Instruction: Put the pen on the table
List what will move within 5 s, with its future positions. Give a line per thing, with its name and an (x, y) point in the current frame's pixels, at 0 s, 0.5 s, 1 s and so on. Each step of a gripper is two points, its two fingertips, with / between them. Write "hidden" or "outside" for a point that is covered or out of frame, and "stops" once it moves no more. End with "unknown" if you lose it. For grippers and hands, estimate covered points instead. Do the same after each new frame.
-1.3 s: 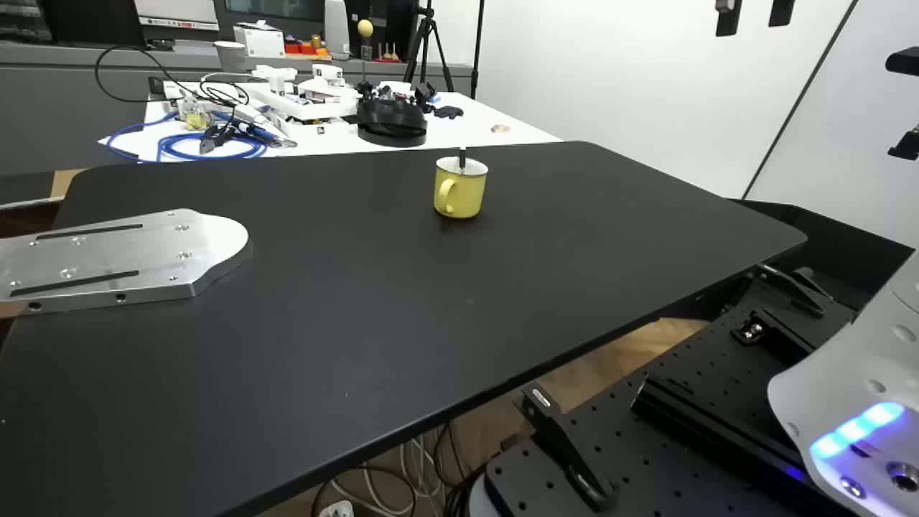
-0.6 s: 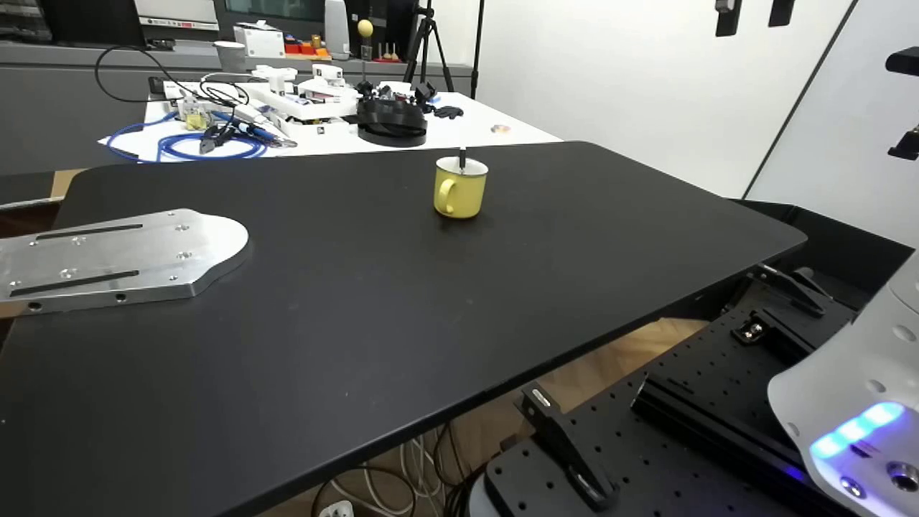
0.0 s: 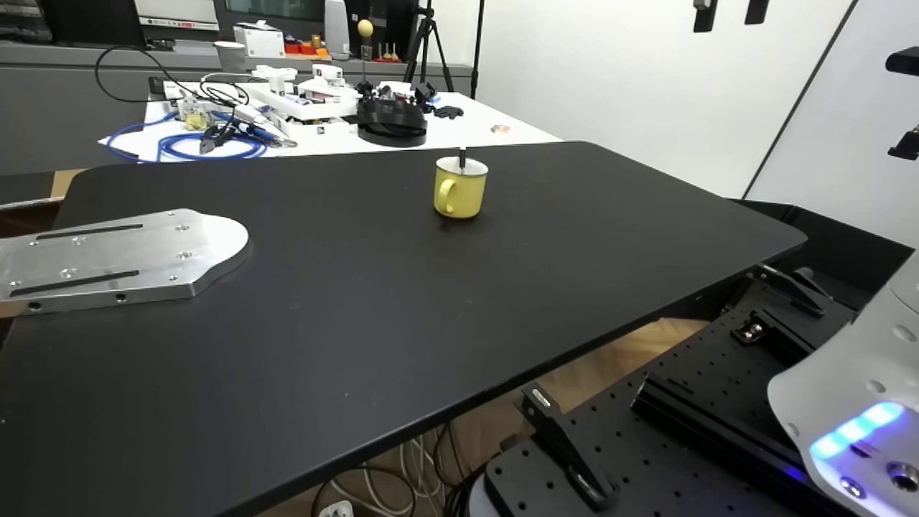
gripper: (750, 25)/(703, 32) (664, 33)/(622, 35) (597, 61)/(553, 54) (546, 62)/(498, 58) (500, 83)/(454, 76) (499, 84)/(452, 76) (499, 132)/(455, 128) (498, 142)/(454, 139) (487, 138)/(445, 137) (483, 150)/(442, 150) (473, 158)/(447, 157)

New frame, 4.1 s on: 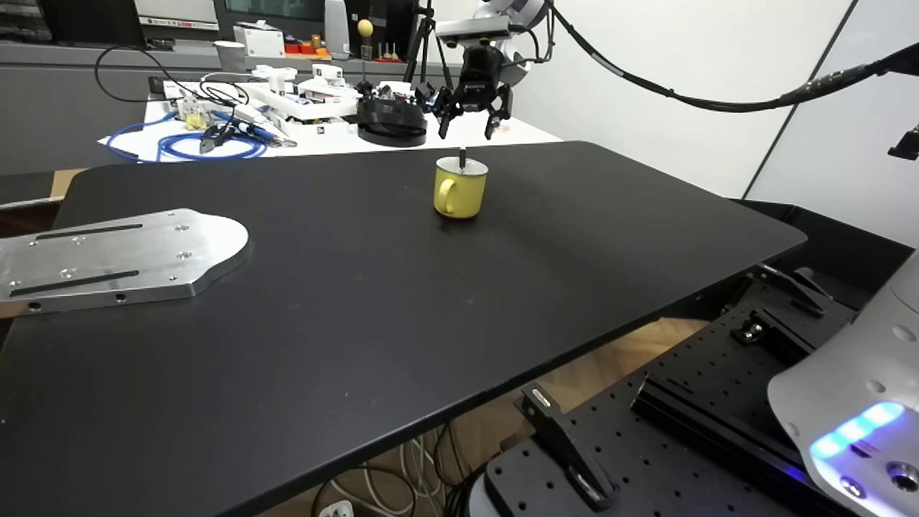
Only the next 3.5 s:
black and white pen: (461, 180) (458, 177) (456, 174) (453, 168) (449, 142) (448, 114) (446, 133) (444, 151)
gripper: (486, 139)/(444, 138) (483, 151)/(442, 151) (471, 158)/(448, 158) (459, 153)/(453, 153) (458, 125)/(452, 124) (458, 86)/(452, 85) (452, 104)/(448, 101) (457, 140)/(454, 137)

